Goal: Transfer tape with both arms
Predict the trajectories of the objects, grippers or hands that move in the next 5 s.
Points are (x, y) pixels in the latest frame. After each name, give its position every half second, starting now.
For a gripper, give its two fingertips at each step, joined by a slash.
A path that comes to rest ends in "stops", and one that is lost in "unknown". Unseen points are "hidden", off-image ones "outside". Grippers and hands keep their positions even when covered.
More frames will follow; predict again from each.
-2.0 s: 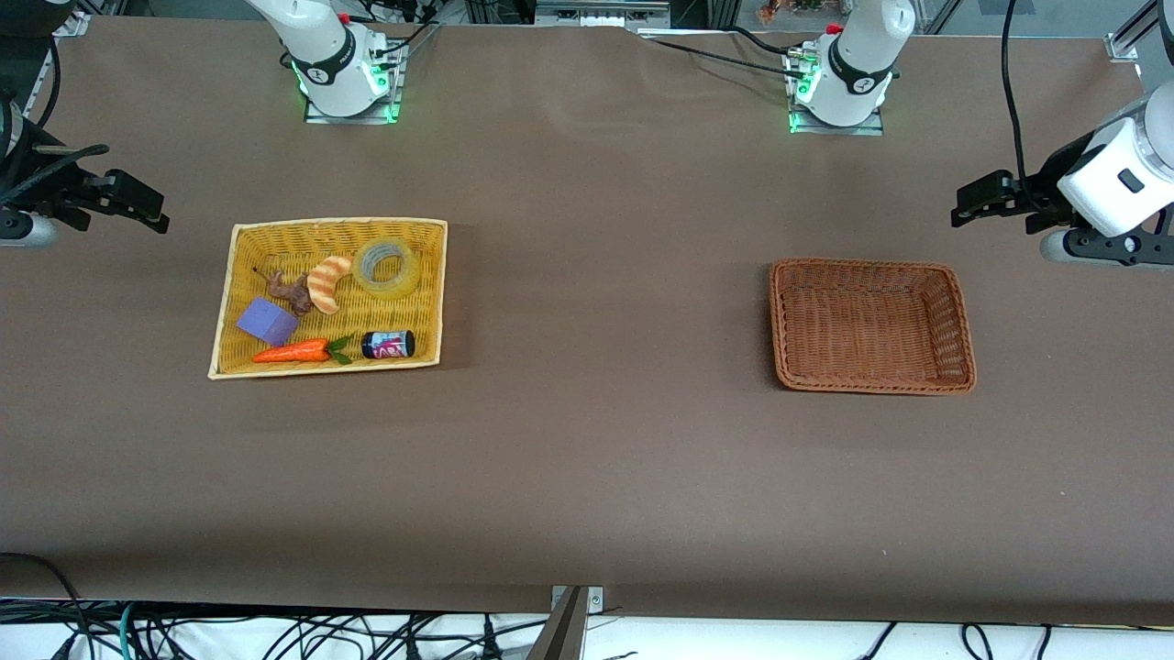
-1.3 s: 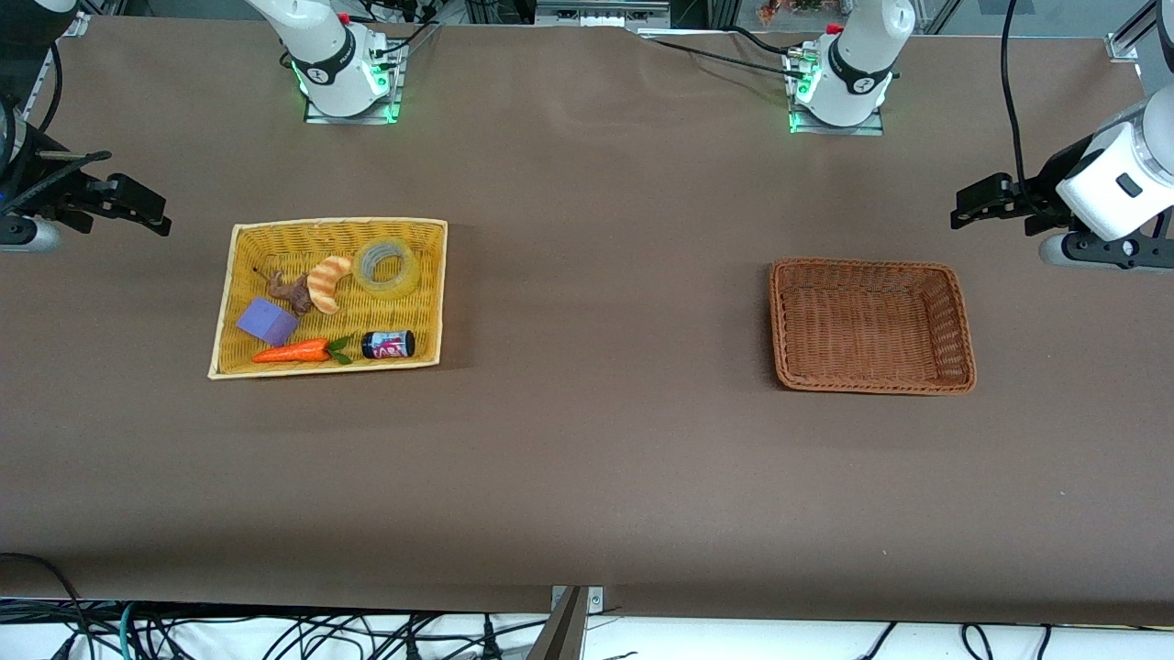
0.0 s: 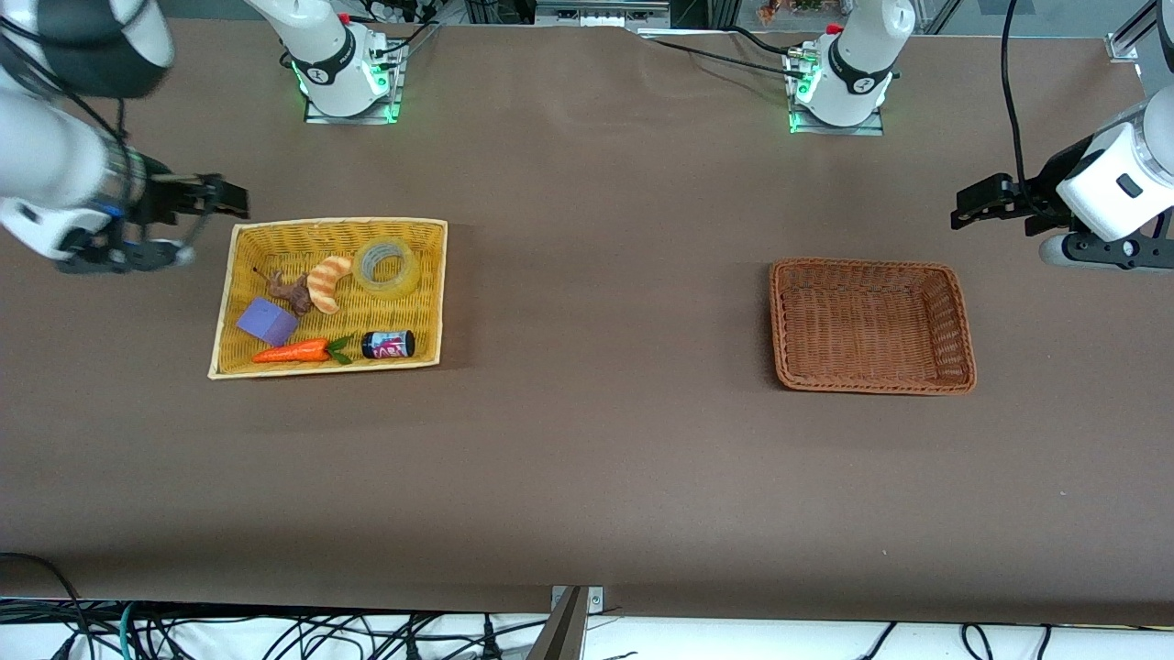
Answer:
yellow tape roll: (387, 268) (387, 268) (387, 268) (387, 268) (386, 270) (475, 272) (537, 281) (599, 291) (640, 297) stops
robot's left gripper: (954, 222)/(1022, 228) (954, 222)/(1022, 228) (954, 222)/(1022, 228) (954, 222)/(1022, 229) (952, 226)/(1020, 232) (950, 232)/(1017, 237) (927, 270)/(987, 272) (892, 317)/(947, 319) (812, 327)/(864, 324) (697, 314)/(746, 308) (652, 307)/(700, 299)
robot's right gripper: (176, 217)/(242, 212) (285, 282)/(337, 264) (331, 300)/(373, 277) (357, 294)/(375, 283) (349, 287)/(359, 280) (436, 284)/(448, 280) (582, 298)/(594, 298) (608, 289)/(628, 289) (530, 305)/(581, 306) (320, 323)/(380, 324) (153, 272)/(215, 278)

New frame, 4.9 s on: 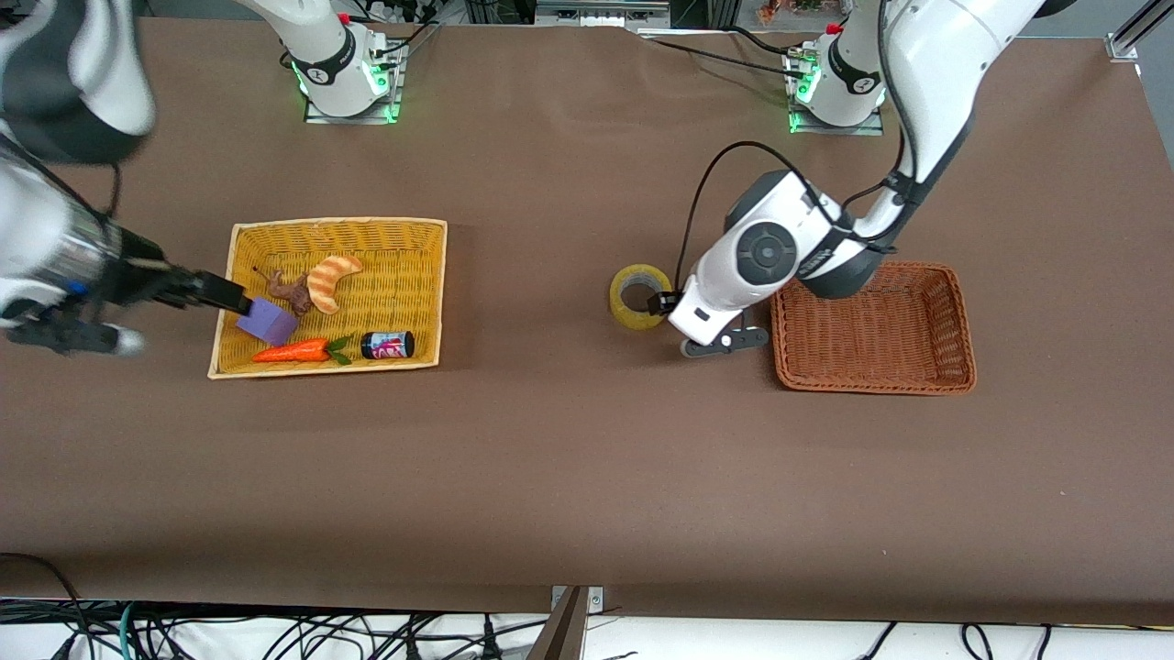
yellow tape roll: (640, 297) (640, 297) (640, 297) (640, 297) (642, 298) (684, 303) (764, 311) (861, 318) (861, 319) (848, 319) (846, 319)
robot's left gripper: (661, 309)/(710, 301) (645, 303)/(693, 298) (646, 294)/(692, 291) (643, 291)/(684, 289) (658, 296)/(672, 294) (681, 304)/(691, 302) (790, 320)/(803, 322) (894, 329)/(906, 334) (878, 330)/(889, 334) (863, 328)/(874, 331) (861, 329)/(873, 333)
robot's right gripper: (191, 302)/(251, 309) (121, 236)/(192, 237) (103, 218)/(174, 220) (107, 217)/(178, 219) (111, 218)/(180, 221) stops

